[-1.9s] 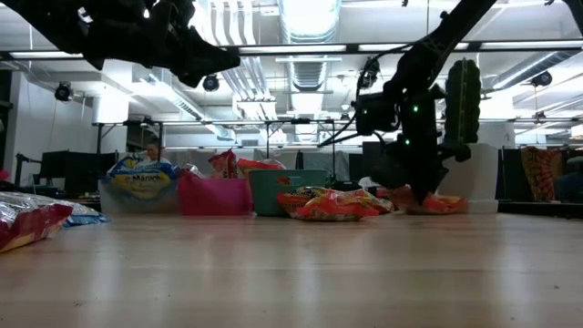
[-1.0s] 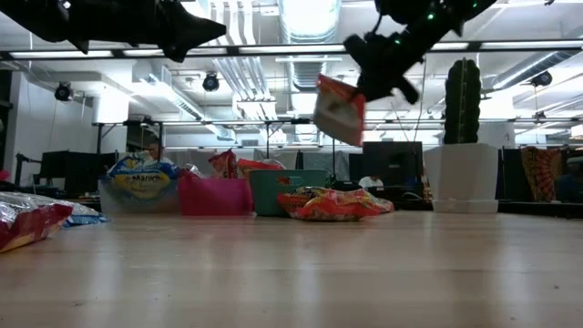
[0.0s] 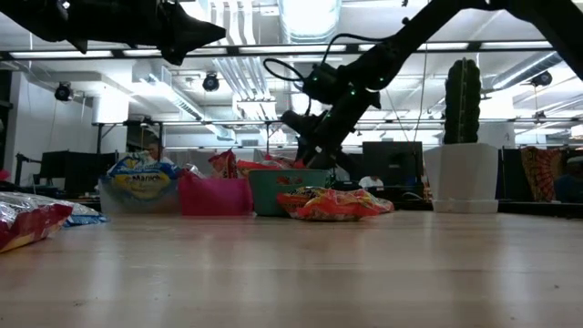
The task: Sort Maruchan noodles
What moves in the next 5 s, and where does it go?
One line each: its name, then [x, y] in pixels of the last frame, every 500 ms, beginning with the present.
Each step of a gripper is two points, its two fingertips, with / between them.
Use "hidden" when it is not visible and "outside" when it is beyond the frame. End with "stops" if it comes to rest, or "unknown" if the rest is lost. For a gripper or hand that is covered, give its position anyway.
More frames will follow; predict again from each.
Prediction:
orange noodle packet: [359, 202] [359, 202] [359, 202] [359, 202] [360, 203] [365, 199] [360, 168] [333, 142] [314, 142] [301, 146] [295, 153]
robot's left gripper: [224, 33]/[224, 33] [214, 36]/[214, 36] [215, 41]/[215, 41] [218, 48]/[218, 48] stops
robot's right gripper: [292, 178]/[298, 182] [295, 138]/[307, 148] [350, 129]/[360, 131] [361, 177]/[371, 175] [349, 205]/[369, 199] [364, 212]/[371, 210] [367, 172]/[368, 172] [328, 115]/[328, 116] [315, 145]/[315, 145] [302, 139]/[303, 139] [298, 151]/[299, 151]

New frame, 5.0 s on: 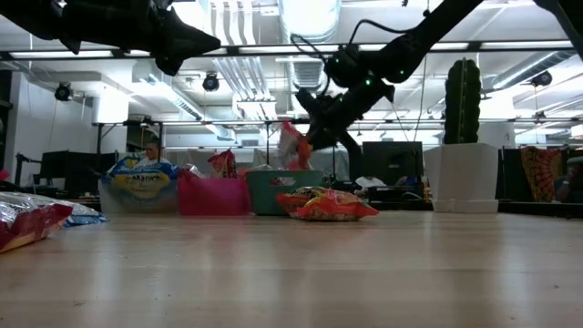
orange noodle packet: [295, 153] [301, 160] [300, 161] [295, 172] [281, 173] stops
orange noodle packet: [327, 205] [327, 205] [327, 205] [327, 205] [327, 205] [327, 205] [327, 205] [327, 205] [326, 205] [319, 200] [290, 179]
robot's right gripper: [298, 151]/[299, 151] [307, 166]/[311, 169] [298, 141]/[309, 146] [300, 165]/[307, 166] [303, 175]/[307, 175] [304, 142]/[311, 144] [325, 166]/[331, 168] [308, 165]/[324, 168] [295, 203]/[314, 203] [306, 206]/[307, 206] [276, 160]/[276, 160]

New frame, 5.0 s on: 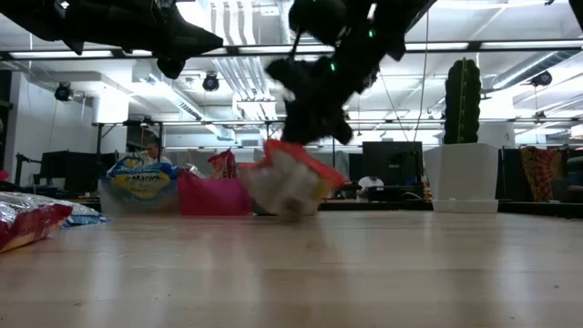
orange noodle packet: [290, 179] [220, 206] [220, 206] [220, 206] [221, 206] [227, 206] [232, 207] [237, 207] [252, 207] [237, 202] [233, 200]
robot's left gripper: [221, 43]/[221, 43] [222, 44]/[222, 44] [217, 52]/[217, 52] [209, 72]/[209, 72] [173, 160]/[173, 160] [182, 209]/[182, 209] [193, 193]/[193, 193] [198, 210]/[198, 210] [212, 231]/[212, 231] [213, 226]/[213, 226] [208, 217]/[208, 217]
robot's right gripper: [276, 160]/[276, 160] [276, 83]/[276, 83] [319, 133]/[319, 133] [340, 176]/[341, 176] [309, 157]/[322, 169] [262, 177]/[288, 202] [242, 178]/[268, 204] [246, 185]/[274, 211] [243, 202]/[271, 225] [220, 183]/[236, 208] [228, 191]/[229, 194]

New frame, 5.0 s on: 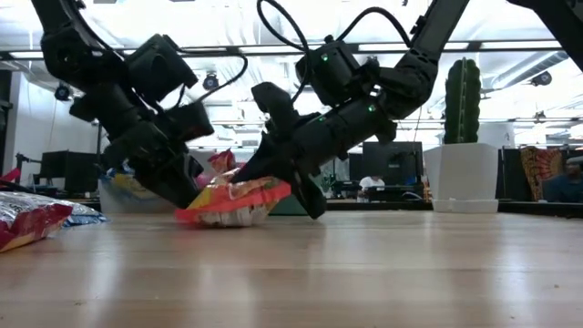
orange noodle packet: [233, 200] [256, 185] [280, 170] [288, 167] [295, 166] [297, 166] [290, 167] stops
robot's left gripper: [208, 217]/[208, 217] [213, 89]/[213, 89] [200, 12]/[200, 12] [203, 21]/[203, 21] [203, 22]/[203, 22] [204, 21]/[204, 21] [204, 20]/[204, 20] [207, 36]/[207, 36] [160, 117]/[160, 117] [71, 177]/[71, 177] [47, 206]/[47, 206]
robot's right gripper: [228, 191]/[229, 194] [252, 120]/[253, 122] [291, 154]/[292, 155] [292, 163]/[300, 170] [303, 139]/[315, 149] [289, 133]/[295, 136] [278, 172]/[279, 172] [278, 114]/[279, 114] [316, 80]/[316, 80] [334, 83]/[334, 83] [331, 81]/[331, 81]

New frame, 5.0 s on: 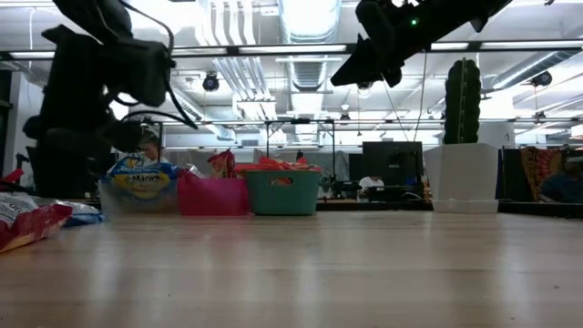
blue noodle packet: [53, 211] [191, 211] [219, 212] [220, 212] [221, 212] [214, 196] [197, 181] [181, 166] [164, 151] [164, 155] [167, 158]
robot's left gripper: [47, 206]/[47, 206] [187, 161]/[187, 161] [212, 171]/[203, 173] [215, 194]/[199, 200] [215, 229]/[205, 237] [212, 188]/[211, 188] [217, 62]/[217, 62] [196, 82]/[196, 82] [174, 143]/[174, 143] [176, 145]/[175, 147] [181, 126]/[180, 130]
robot's right gripper: [331, 81]/[331, 81] [332, 85]/[333, 85] [338, 97]/[338, 98] [338, 98]/[338, 98] [338, 98]/[338, 98] [338, 98]/[338, 99] [338, 98]/[338, 99] [335, 106]/[335, 106] [328, 129]/[328, 129] stops

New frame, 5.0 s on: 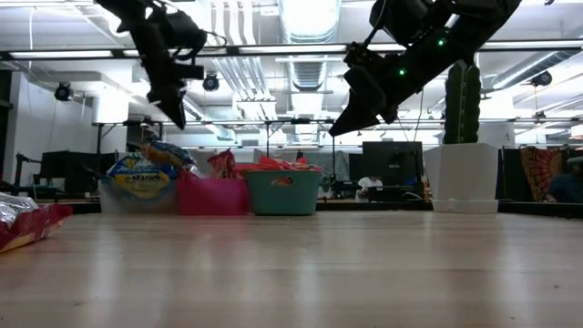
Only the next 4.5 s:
blue noodle packet: [167, 158] [167, 158] [153, 169] stops
robot's left gripper: [181, 126]/[180, 130] [185, 152]/[186, 154] [179, 184]/[179, 185] [182, 155]/[183, 156] [195, 117]/[197, 117] [198, 122]/[199, 122] [162, 126]/[162, 124] [144, 127]/[143, 124] [97, 136]/[91, 126] [33, 147]/[26, 130]
robot's right gripper: [329, 133]/[329, 133] [330, 134]/[330, 134] [330, 134]/[330, 134] [329, 132]/[330, 133] [335, 133]/[335, 133] [333, 133]/[333, 133] [337, 130]/[337, 130] [341, 120]/[341, 120] [341, 120]/[341, 120] [334, 106]/[334, 106]

